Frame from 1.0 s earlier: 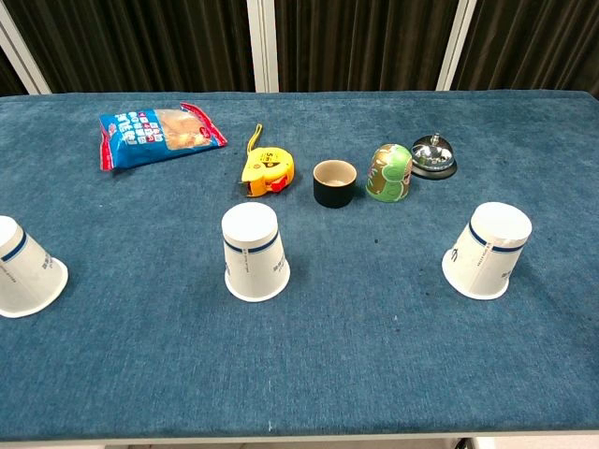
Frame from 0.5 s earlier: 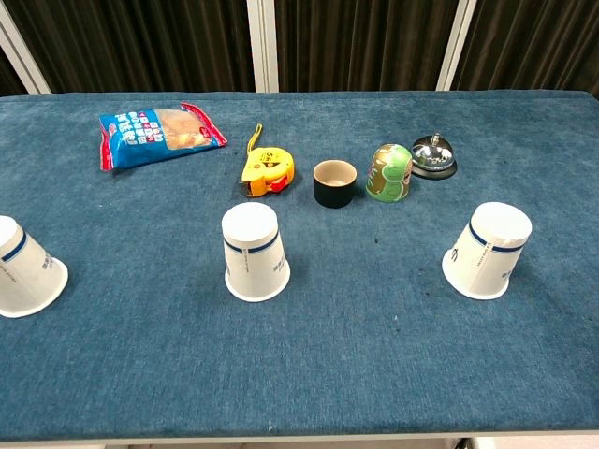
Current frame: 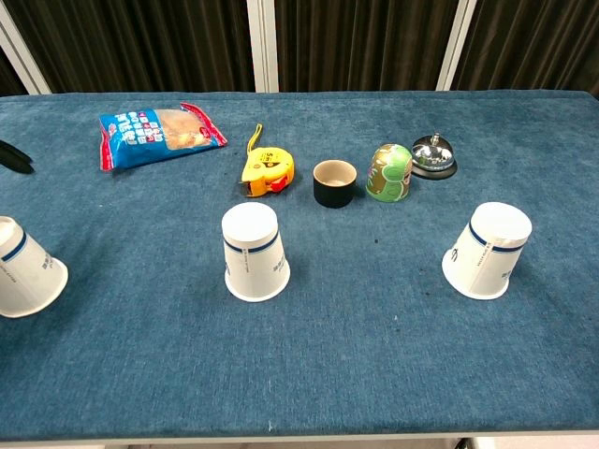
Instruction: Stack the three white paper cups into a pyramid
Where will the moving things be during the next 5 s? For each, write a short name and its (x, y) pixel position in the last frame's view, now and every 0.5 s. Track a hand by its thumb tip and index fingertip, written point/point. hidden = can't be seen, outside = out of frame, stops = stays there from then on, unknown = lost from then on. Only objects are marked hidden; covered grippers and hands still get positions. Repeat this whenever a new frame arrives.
white paper cup with blue stripe: (20, 268) (21, 266) (25, 263) (111, 237) (171, 242) (184, 254) stops
white paper cup with blue stripe: (487, 251) (487, 251) (487, 251) (487, 251) (487, 251) (487, 251) (487, 251) (487, 247) (433, 214) (295, 150) (211, 177)
left robot hand: (0, 257)/(32, 162) (0, 273)/(39, 187) (0, 267)/(36, 196) (85, 242)/(129, 169) (152, 246)/(191, 177) (166, 260)/(209, 198) (92, 239)/(134, 150) (40, 234)/(83, 142) (17, 232)/(59, 138) outside outside
right robot hand: outside outside outside outside outside outside (597, 234)/(548, 144) (527, 256)/(463, 160) (455, 216)/(393, 123) (315, 144)/(245, 46) (218, 175)/(158, 83)

